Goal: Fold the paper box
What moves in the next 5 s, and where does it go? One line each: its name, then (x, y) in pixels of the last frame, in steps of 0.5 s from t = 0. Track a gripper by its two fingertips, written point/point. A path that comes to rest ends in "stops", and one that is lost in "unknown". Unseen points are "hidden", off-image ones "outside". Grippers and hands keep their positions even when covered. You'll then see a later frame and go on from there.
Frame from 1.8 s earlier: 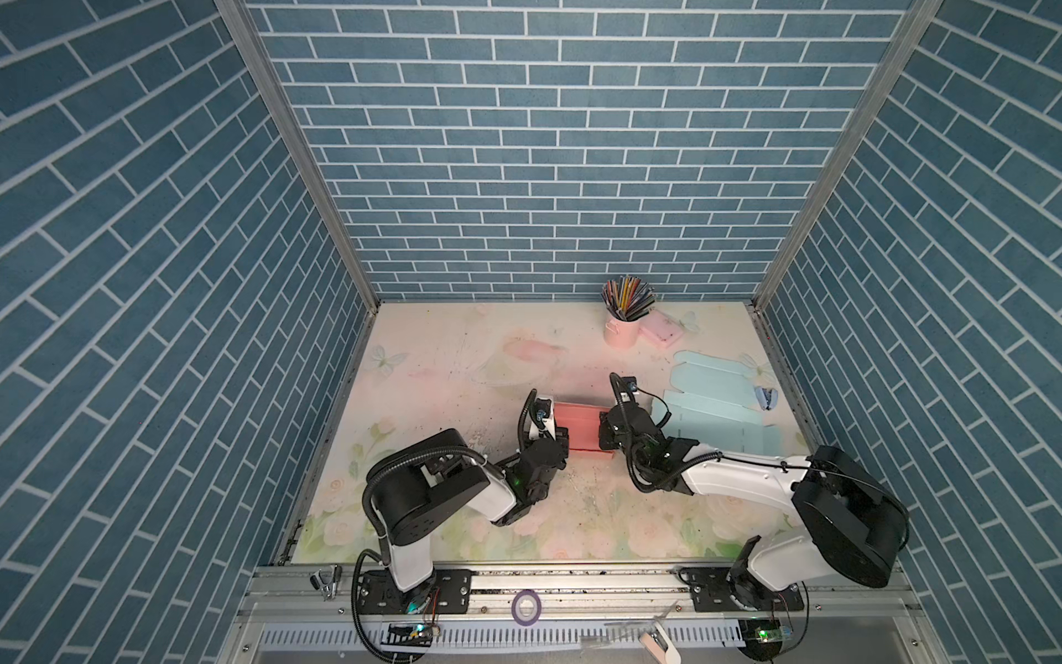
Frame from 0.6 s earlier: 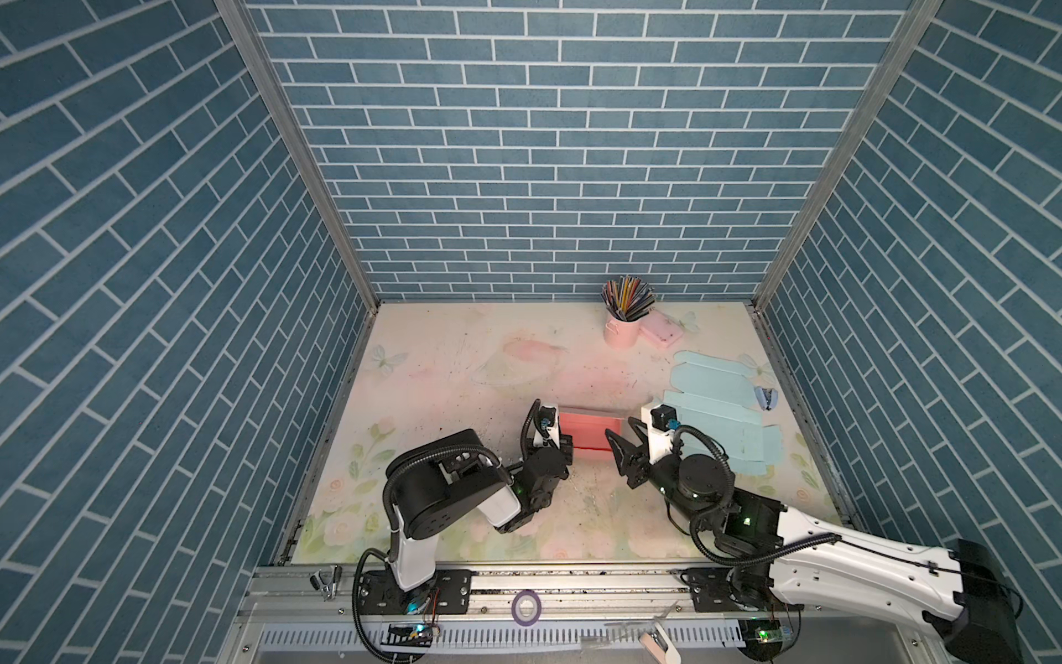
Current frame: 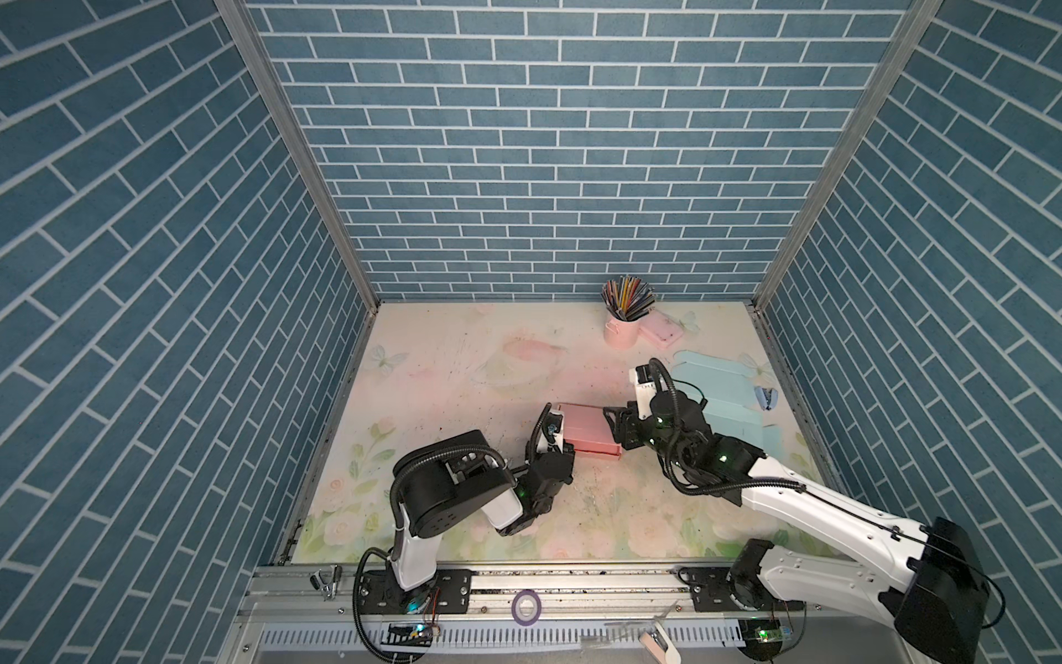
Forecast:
robot's left gripper: (557, 426)/(560, 427) (547, 429)/(572, 437) (548, 435)/(586, 458) (535, 426)/(575, 444) (533, 418)/(569, 423) (533, 431)/(564, 434) (535, 434)/(563, 437) (528, 430)/(556, 432) (520, 416)/(550, 422) (539, 442)/(567, 451) (542, 452)/(571, 462)
robot's right gripper: (605, 409)/(628, 405) (600, 415)/(621, 412) (601, 415)/(622, 412) (603, 415)/(623, 412) (603, 427)/(622, 423) (606, 439)/(624, 436) (605, 441)/(622, 438) (596, 451)/(613, 446) (606, 443)/(624, 439) (605, 456)/(622, 454) (600, 459)/(618, 457)

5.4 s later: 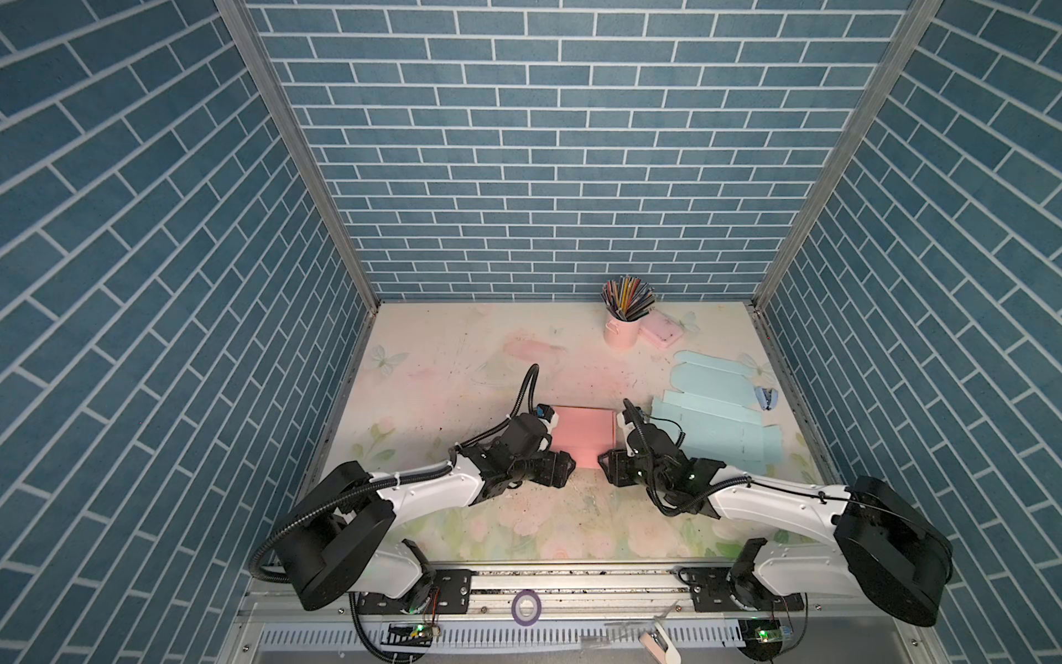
robot's left gripper: (546, 457)/(574, 465) (546, 460)/(574, 467) (547, 459)/(572, 465) (548, 459)/(572, 465) (549, 459)/(574, 466) (549, 462)/(571, 468) (551, 463)/(567, 467) (550, 462)/(564, 466) (544, 444)/(566, 451) (553, 386)/(578, 392) (563, 396)/(586, 404)

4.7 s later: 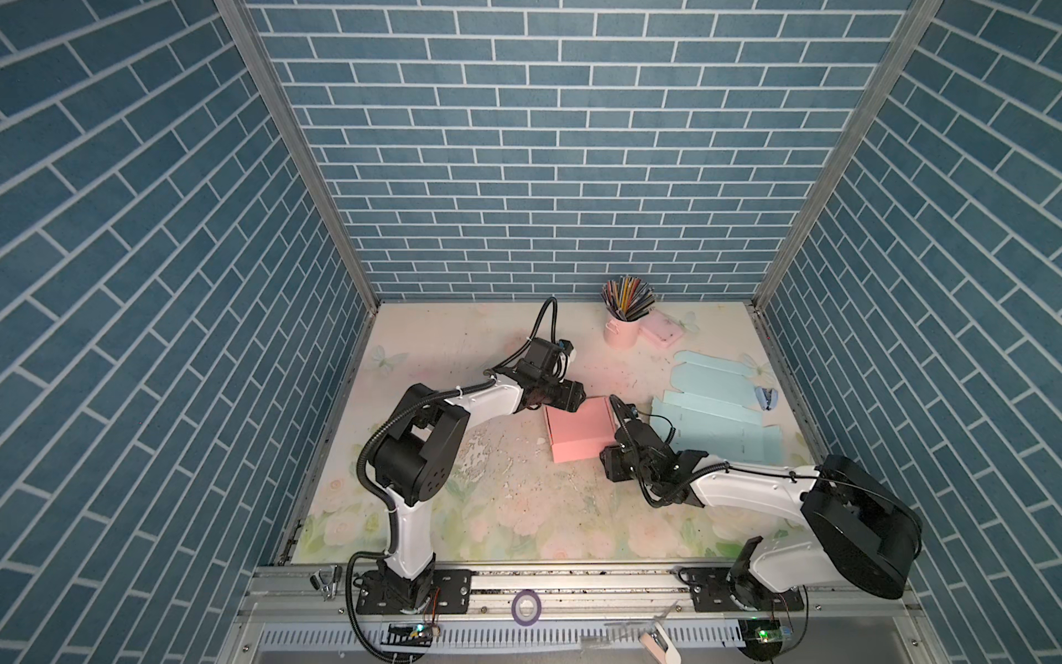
robot's left gripper: (560, 390)/(584, 397) (563, 396)/(586, 404) (565, 397)/(587, 404) (565, 398)/(586, 405) (563, 402)/(584, 408) (560, 409)/(581, 415) (559, 416)/(579, 421) (560, 418)/(579, 422) (560, 416)/(579, 421) (560, 419)/(580, 424) (547, 418)/(569, 423)
robot's right gripper: (602, 455)/(621, 453) (600, 450)/(619, 448) (599, 449)/(618, 447) (599, 448)/(617, 446) (609, 446)/(628, 444) (623, 445)/(634, 444) (623, 449)/(625, 449) (615, 443)/(616, 443) (606, 435)/(606, 435) (606, 434)/(608, 434) (603, 449)/(608, 447)

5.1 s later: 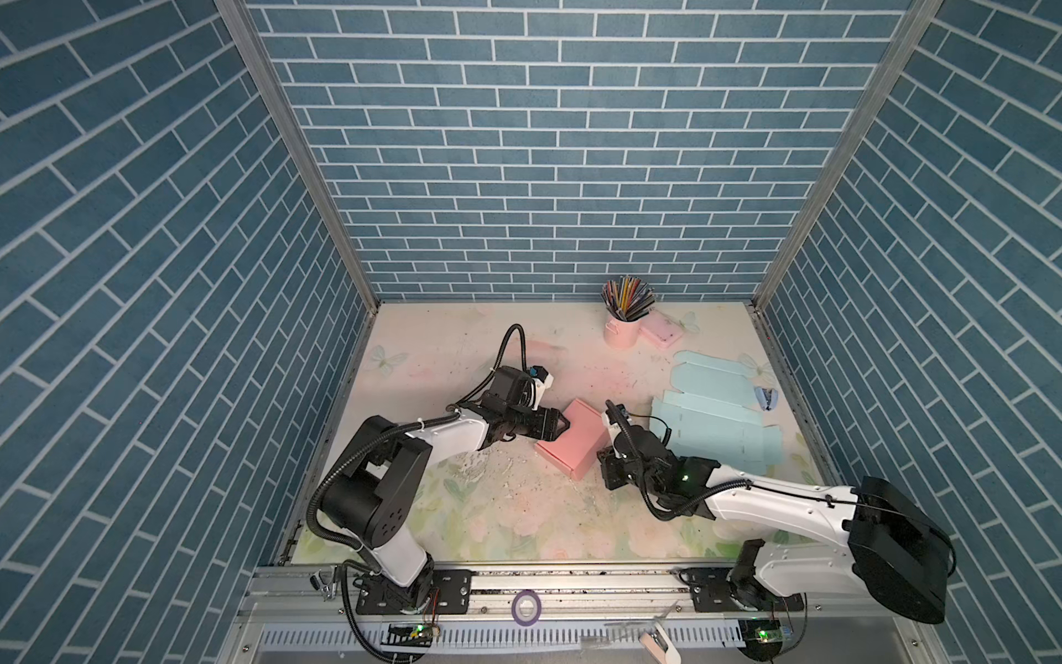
robot's left gripper: (546, 420)/(568, 425) (548, 439)/(570, 444) (549, 444)/(571, 450) (551, 447)/(573, 453) (549, 444)/(574, 449) (560, 413)/(587, 419) (567, 416)/(592, 419) (576, 415)/(595, 417) stops
robot's right gripper: (599, 454)/(604, 452) (590, 472)/(594, 471) (586, 479)/(590, 477) (583, 481)/(587, 479) (592, 478)/(597, 477) (630, 447)/(633, 447) (628, 446)/(629, 446) (618, 435)/(619, 434) (609, 434)/(610, 434) (623, 452)/(624, 452) (616, 463)/(616, 463)

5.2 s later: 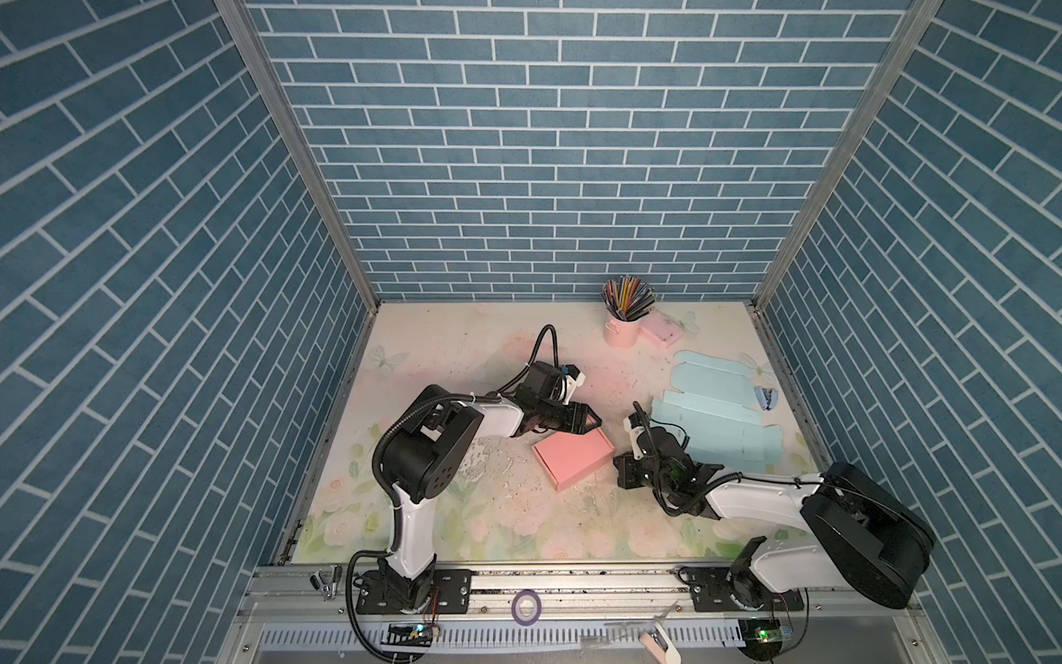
robot's left gripper: (583, 420)/(601, 423) (588, 421)/(605, 423) (591, 417)/(608, 418) (545, 384)/(568, 381) (527, 430)/(553, 434) (537, 449)/(566, 455) (539, 452)/(567, 456) (539, 453)/(564, 455) (533, 451)/(559, 452) (524, 450)/(553, 453) (526, 461)/(553, 464)
robot's right gripper: (614, 461)/(615, 461) (615, 461)/(616, 461) (618, 459)/(618, 459) (617, 450)/(624, 449) (597, 432)/(609, 430) (592, 427)/(615, 423) (590, 432)/(612, 429) (587, 440)/(607, 439) (580, 452)/(600, 450) (580, 466)/(599, 464) (575, 468)/(594, 465)

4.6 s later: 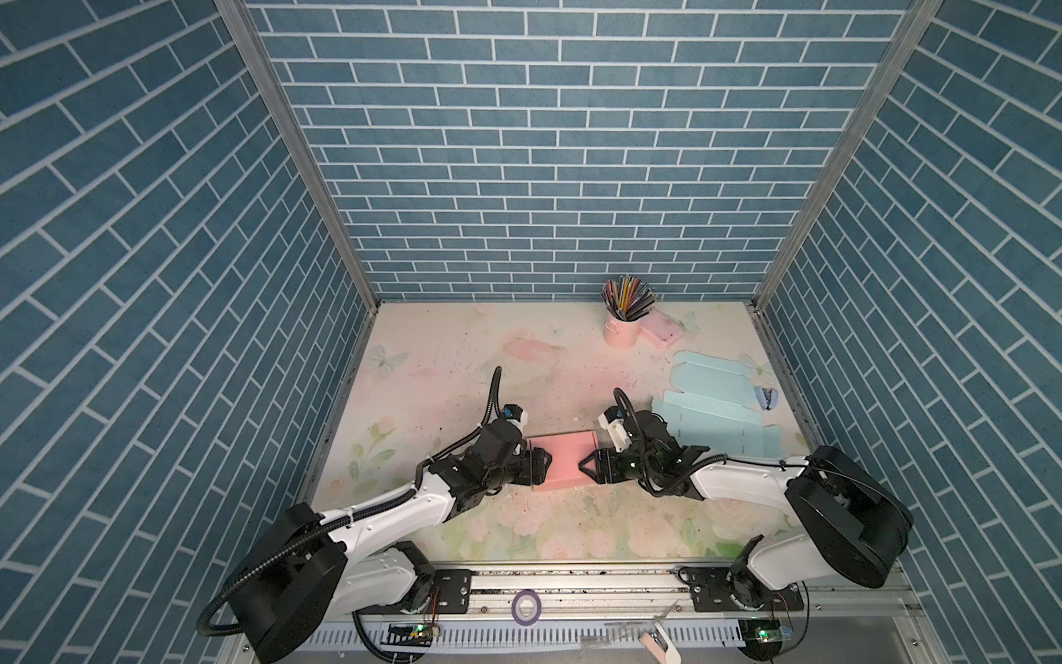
pink paper box: (564, 460) (559, 460) (553, 440) (537, 404) (523, 375) (517, 367) stops
robot's left gripper: (522, 457)/(551, 459) (526, 462)/(552, 464) (518, 450)/(544, 449) (513, 407)/(535, 403) (495, 380)/(516, 374) (489, 368)/(510, 361) (487, 368)/(511, 358) (483, 378)/(511, 365) (472, 386)/(502, 375) (515, 416)/(542, 416) (600, 440)/(624, 445)
robot's right gripper: (580, 467)/(599, 464) (573, 466)/(592, 463) (560, 442)/(580, 440) (548, 391)/(566, 390) (531, 374)/(548, 374) (527, 371)/(543, 371) (524, 369)/(542, 369) (524, 374)/(544, 374) (543, 375)/(563, 373) (582, 404)/(605, 402) (651, 410)/(674, 415)

